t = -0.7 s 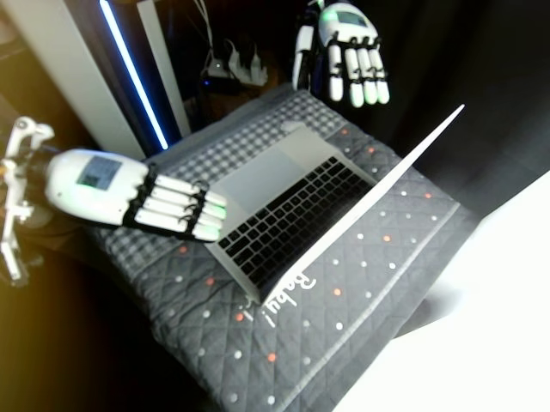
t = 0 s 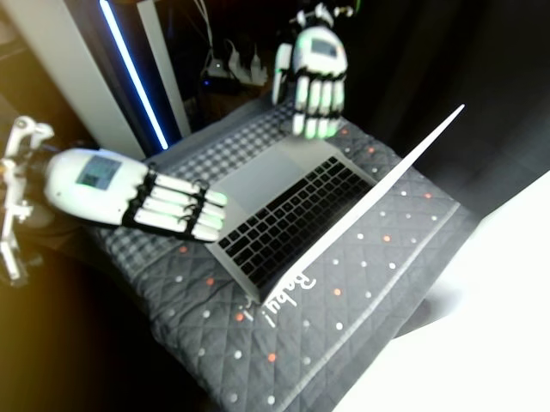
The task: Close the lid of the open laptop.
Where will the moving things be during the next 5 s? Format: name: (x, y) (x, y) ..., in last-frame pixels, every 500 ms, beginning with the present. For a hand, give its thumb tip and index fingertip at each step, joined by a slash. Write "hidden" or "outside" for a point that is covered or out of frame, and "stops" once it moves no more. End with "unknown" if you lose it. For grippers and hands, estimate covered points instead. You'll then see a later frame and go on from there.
silver laptop: (297, 209) (297, 209) (297, 209) (297, 209) (297, 209) (297, 205) (299, 198) (283, 193) (277, 197) (277, 206) (277, 209)
left robot hand: (165, 187)/(226, 199) (166, 181)/(228, 190) (196, 152)/(273, 151) (239, 138)/(342, 138) (280, 144)/(408, 155) (288, 145)/(408, 165) (273, 142)/(364, 172) (234, 136)/(305, 148) (206, 149)/(263, 154) (188, 168)/(238, 175) (180, 164)/(234, 174)
right robot hand: (275, 103)/(297, 133) (269, 109)/(291, 142) (267, 111)/(289, 145) (267, 110)/(290, 144) (267, 109)/(291, 143) (267, 108)/(291, 142) (267, 109)/(291, 142) (266, 107)/(288, 140) (272, 97)/(289, 111) (283, 82)/(299, 79) (303, 73)/(320, 73)

